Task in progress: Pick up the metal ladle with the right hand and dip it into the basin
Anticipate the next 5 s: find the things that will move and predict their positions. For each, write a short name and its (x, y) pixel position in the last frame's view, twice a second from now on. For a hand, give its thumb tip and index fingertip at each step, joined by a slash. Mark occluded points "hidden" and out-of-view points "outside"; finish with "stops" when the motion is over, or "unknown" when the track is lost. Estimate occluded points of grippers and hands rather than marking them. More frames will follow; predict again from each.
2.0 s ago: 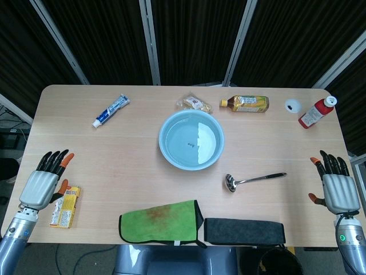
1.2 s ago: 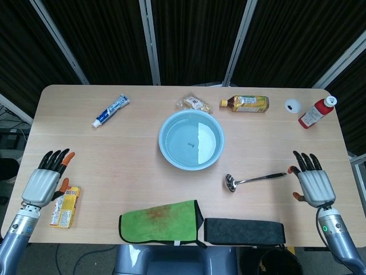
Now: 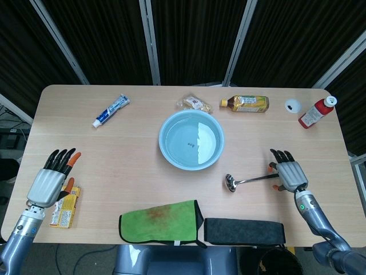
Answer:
metal ladle with black handle: (253, 180) (253, 180) (253, 180) (253, 181) (254, 182) (261, 186) (269, 186) (280, 187) (289, 187) (294, 191) (290, 191)
right robot hand: (273, 186)/(269, 171) (271, 182)/(268, 172) (271, 182)/(269, 174) (270, 180)/(268, 176) (271, 180)/(269, 176) (280, 181)/(278, 178) (291, 181)/(290, 178) (302, 183)/(300, 179) (310, 185)/(308, 181) (315, 189)/(313, 185) (311, 187)/(309, 183)

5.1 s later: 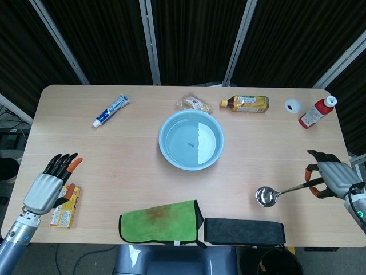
metal ladle with black handle: (289, 190) (277, 181) (261, 170) (242, 161) (234, 150) (229, 139) (225, 137) (222, 135) (224, 133) (224, 139) (219, 146)
right robot hand: (310, 186)/(308, 182) (302, 177)/(300, 172) (285, 166)/(284, 162) (266, 156)/(264, 152) (256, 145)/(254, 141) (249, 135)/(248, 131) (243, 133)/(242, 129) (240, 132)/(238, 128) (242, 132)/(240, 127) (241, 139)/(240, 135) (237, 147)/(235, 142)

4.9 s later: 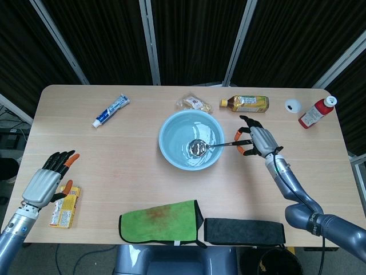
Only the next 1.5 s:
metal ladle with black handle: (220, 145) (216, 152) (217, 154) (209, 154)
left robot hand: (71, 180)/(79, 155) (70, 181)/(78, 155) (69, 182)/(77, 155) (57, 175)/(65, 146)
right robot hand: (237, 146)/(236, 141) (233, 152)/(232, 148) (236, 153)/(234, 148) (224, 153)/(222, 148)

